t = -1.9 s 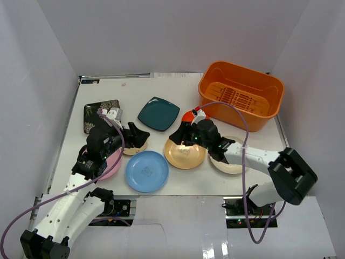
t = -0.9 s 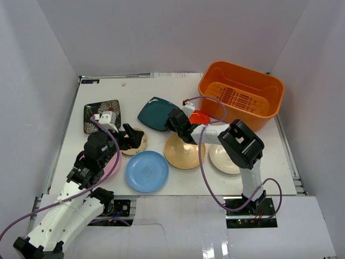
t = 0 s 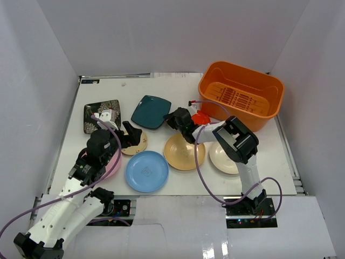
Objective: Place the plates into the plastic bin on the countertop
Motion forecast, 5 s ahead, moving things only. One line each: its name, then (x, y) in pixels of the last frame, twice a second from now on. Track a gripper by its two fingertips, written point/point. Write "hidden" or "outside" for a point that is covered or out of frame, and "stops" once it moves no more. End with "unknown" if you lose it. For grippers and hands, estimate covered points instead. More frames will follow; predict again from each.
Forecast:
teal square plate: (151, 112) (155, 91) (209, 73) (238, 79) (232, 93) (231, 97) stops
black floral square plate: (102, 117) (102, 117) (102, 117) (102, 117) (102, 117) (102, 117) (102, 117) (103, 116) (105, 111) (135, 105) (147, 107)
robot's left gripper: (124, 131)/(140, 130) (116, 130)/(133, 125) (118, 130)/(135, 126) (121, 131)/(138, 128) (121, 131)/(137, 126) (120, 134)/(134, 124) (88, 136)/(94, 121) (90, 134)/(93, 124) (91, 122)/(91, 122) (117, 110)/(117, 110) (130, 118)/(130, 110)
robot's right gripper: (165, 116)/(165, 116) (167, 96)/(167, 96) (229, 70)/(229, 70) (255, 79)/(255, 79) (247, 97)/(247, 97) (243, 85)/(255, 94) (218, 86)/(227, 89) (195, 103)/(202, 102) (174, 112)/(185, 110) (150, 104)/(159, 105) (159, 101)/(160, 102)

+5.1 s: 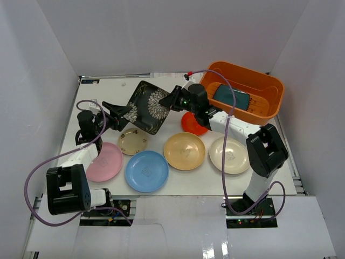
black floral square plate: (148, 107) (222, 73) (237, 85) (235, 95) (237, 96) (239, 99) (241, 100) stops
cream round plate: (230, 155) (230, 155) (230, 155) (230, 155) (230, 155) (230, 155) (230, 155) (230, 155) (231, 156) (234, 158) (225, 117)
robot's left gripper: (131, 118)/(132, 108) (161, 122)/(168, 120) (170, 135)/(180, 143) (166, 134)/(178, 141) (162, 131)/(176, 138) (157, 129)/(172, 135) (158, 131)/(173, 136) (160, 142)/(173, 145) (160, 143)/(171, 145) (162, 144)/(169, 146) (168, 145)/(168, 145)
robot's right gripper: (161, 101)/(162, 101) (235, 72)/(236, 73) (250, 84)/(251, 85) (245, 89)/(253, 97) (246, 86)/(261, 91) (247, 87)/(264, 91) (238, 84)/(252, 85) (212, 138)/(219, 137) (208, 162)/(216, 161) (214, 161)/(214, 161) (199, 103)/(199, 103)

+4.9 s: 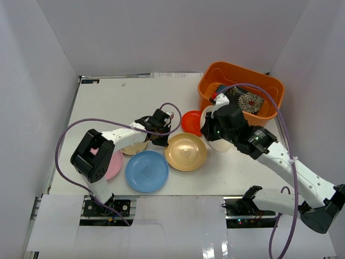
cream round plate: (218, 128) (241, 88) (242, 93) (238, 96) (237, 97) (237, 97) (237, 97) hidden hidden hidden hidden
yellow round plate: (185, 152) (188, 149) (192, 141) (195, 128) (195, 123) (198, 95) (231, 85) (240, 97) stops
blue round plate: (147, 171) (147, 171) (147, 171) (147, 171) (147, 171) (147, 171) (147, 171) (147, 171) (148, 171) (154, 171) (193, 123)
robot's left gripper: (167, 146)/(167, 146) (170, 142)/(170, 142) (172, 136)/(172, 136) (175, 121)/(175, 121) (175, 118)/(175, 118) (161, 115)/(177, 118) (147, 125)/(163, 130) (141, 122)/(158, 126) (129, 120)/(148, 120) (124, 120)/(143, 119) (124, 119)/(143, 118)
robot's right gripper: (201, 130)/(201, 130) (224, 73)/(224, 73) (223, 86)/(228, 85) (211, 90)/(227, 88) (211, 124)/(219, 123) (217, 97)/(217, 97) (251, 88)/(251, 88) (243, 88)/(256, 94) (172, 142)/(182, 138) (165, 164)/(166, 163) (199, 115)/(199, 115)

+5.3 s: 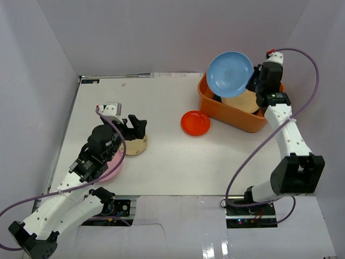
blue round plate: (230, 74) (240, 91) (243, 99) stops
pink round plate: (102, 162) (102, 162) (102, 162) (102, 162) (106, 160) (114, 157) (205, 88) (234, 86) (235, 92) stops
robot's left gripper: (127, 119)/(145, 120) (133, 120)/(150, 123) (117, 117)/(136, 116) (107, 116)/(125, 114) (109, 117)/(126, 117) (106, 118)/(124, 118) (111, 118)/(129, 117) (123, 119)/(141, 119) (135, 126)/(152, 126) (136, 134)/(152, 130) (121, 155)/(134, 144)
robot's right gripper: (249, 81)/(249, 81) (250, 90)/(259, 93) (154, 131)/(165, 128) (123, 159)/(133, 156) (119, 157)/(122, 157) (131, 151)/(131, 151) (230, 79)/(230, 79) (253, 97)/(254, 98) (240, 97)/(248, 102) (213, 137)/(218, 142) (204, 127)/(206, 130)

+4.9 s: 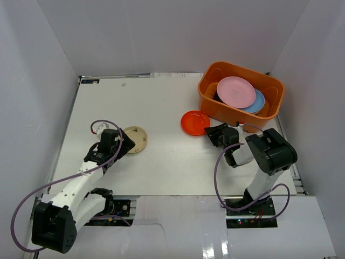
small red plate: (196, 122) (181, 127) (200, 67) (239, 86) (239, 94) (240, 95) (240, 95) (240, 95) hidden hidden hidden
small beige patterned plate: (132, 140) (132, 140) (132, 140) (141, 134) (165, 106) (200, 96) (233, 87) (239, 92) stops
robot's left gripper: (121, 153)/(134, 143) (120, 156)/(130, 145) (124, 151)/(127, 146) (128, 146)/(128, 146) (153, 108)/(153, 108) (203, 81)/(203, 81) (219, 87)/(219, 87) (220, 89)/(232, 87) (212, 70)/(228, 71) (153, 106)/(169, 112) unknown
robot's right gripper: (205, 128)/(208, 132) (193, 132)/(193, 132) (217, 72)/(217, 72) (255, 92)/(255, 93) (255, 86)/(263, 92) (266, 55)/(266, 55) (245, 76)/(245, 76) (244, 79)/(244, 79) (243, 78)/(253, 80) (243, 102)/(258, 102) unknown

